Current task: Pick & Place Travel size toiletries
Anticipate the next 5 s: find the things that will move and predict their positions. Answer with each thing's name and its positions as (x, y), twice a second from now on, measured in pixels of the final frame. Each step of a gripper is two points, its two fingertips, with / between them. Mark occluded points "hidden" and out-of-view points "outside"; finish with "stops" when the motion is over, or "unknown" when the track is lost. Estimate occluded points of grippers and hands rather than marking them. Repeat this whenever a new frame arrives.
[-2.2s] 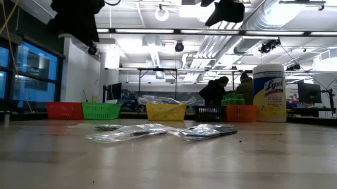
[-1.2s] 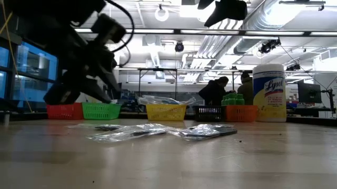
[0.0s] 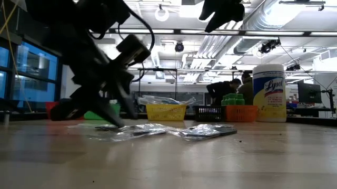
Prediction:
black comb in clear sleeve: (115, 128) (115, 128) (115, 128) (115, 128) (128, 126) (132, 128) (134, 127) (139, 126) (142, 125) stops
robot's left gripper: (126, 118)/(136, 110) (126, 123)/(136, 114) (143, 97)/(144, 97) (148, 105)/(148, 105) (141, 123)/(141, 123) (132, 136)/(132, 136) (148, 103)/(148, 103) (127, 119)/(127, 119) (122, 123)/(122, 123) stops
robot's right gripper: (201, 22)/(207, 32) (201, 22)/(207, 32) (206, 27)/(211, 35) (206, 27)/(211, 35) (206, 27)/(211, 35) (187, 41)/(199, 59) (191, 60)/(203, 77) (190, 59)/(201, 76) (186, 78)/(201, 95) (178, 103)/(194, 119) (163, 111)/(180, 130)

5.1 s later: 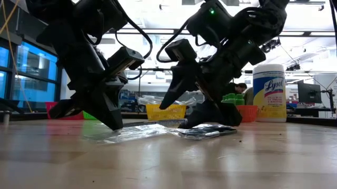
black comb in clear sleeve: (144, 124) (146, 124) (161, 122) (161, 70) (159, 45) hidden hidden hidden hidden hidden (130, 16)
robot's left gripper: (119, 125)/(119, 125) (119, 125)/(119, 125) (117, 122)/(118, 122) (108, 84)/(109, 83) (101, 57)/(102, 57) (105, 0)/outside outside outside outside outside outside
robot's right gripper: (161, 112)/(178, 131) (173, 124)/(178, 130) (175, 124)/(175, 124) (171, 72)/(171, 72) (163, 36)/(163, 36) (159, 24)/(159, 24) outside outside outside outside outside/(150, 7)

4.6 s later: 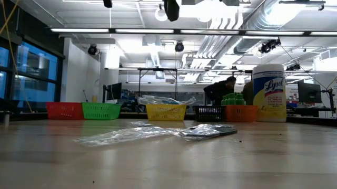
black comb in clear sleeve: hidden (130, 16) (115, 67) (107, 95) (106, 103) (104, 106) (102, 110) stops
robot's left gripper: outside outside (117, 54)/(118, 53) (112, 82)/(112, 82) (108, 89)/(111, 88) (112, 77)/(115, 75) (117, 53)/(121, 49) (118, 36)/(122, 31) (113, 26)/(116, 20) (108, 27)/(110, 21) (103, 31)/(104, 25)
robot's right gripper: outside outside/(157, 12) outside/(172, 9) outside/(173, 12) outside/(174, 13) (171, 5)/(177, 19) (175, 11)/(181, 26) (193, 29)/(200, 42) (199, 52)/(212, 59) (194, 91)/(213, 95) (200, 105)/(221, 109)

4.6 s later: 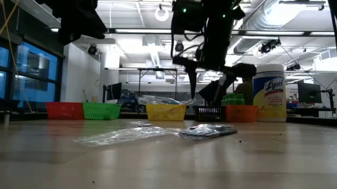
black comb in clear sleeve: (212, 128) (212, 127) (212, 127) (212, 127) (212, 127) (207, 123) (199, 116) (191, 109) (188, 102) (185, 93) (172, 78)
robot's left gripper: (106, 28)/(108, 22) (103, 31)/(104, 25) (102, 32)/(103, 25) (102, 32)/(103, 25) (102, 32)/(103, 25) (102, 29)/(103, 23) (102, 28)/(103, 22) (110, 37)/(113, 30) (122, 54)/(128, 45) (132, 68)/(133, 57) (134, 66)/(135, 44)
robot's right gripper: (195, 97)/(214, 101) (201, 105)/(222, 109) (206, 121)/(227, 124) (212, 128)/(223, 129) (218, 128)/(218, 128) (214, 120)/(214, 120) (200, 107)/(200, 107) (190, 93)/(191, 93) (183, 87)/(183, 87) (183, 75)/(183, 75) (174, 67)/(174, 68)

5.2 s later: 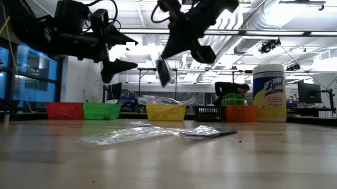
black comb in clear sleeve: (164, 72) (149, 57) (139, 45) (135, 40) (133, 38) (130, 36) (122, 53) (112, 74) (104, 92) (102, 95) (100, 100)
robot's left gripper: (140, 57)/(139, 35) (145, 48)/(141, 24) (145, 38)/(139, 13) (147, 26)/outside (145, 21)/(141, 8) (143, 18)/(143, 18) (144, 31)/(144, 30) (126, 69)/(126, 69) (110, 84)/(110, 84) (105, 87)/(110, 85) (106, 85)/(111, 83)
robot's right gripper: (164, 59)/(164, 59) (149, 41)/(149, 41) (143, 31)/(143, 31) (139, 25)/(139, 25) (139, 25)/(139, 25) (140, 25)/(140, 26) outside/(161, 17) (175, 4)/(182, 21) (177, 9)/(184, 25) stops

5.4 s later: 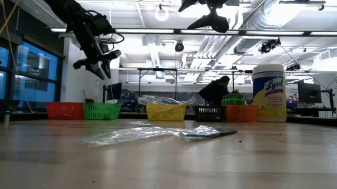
black comb in clear sleeve: (205, 133) (205, 133) (205, 133) (205, 133) (205, 133) (206, 130) (207, 129) (207, 132) (207, 132) (208, 132) (214, 138)
robot's left gripper: (106, 74)/(111, 73) (97, 64)/(101, 63) (99, 50)/(99, 50) stops
robot's right gripper: (179, 13)/(187, 28) (179, 12)/(188, 28) (196, 17)/(201, 32) (206, 49)/(195, 57) (217, 107)/(196, 106) (217, 127)/(196, 122) (224, 141)/(206, 137) (221, 142)/(208, 139) (218, 142)/(208, 139) (218, 137)/(209, 135) (214, 116)/(210, 116)

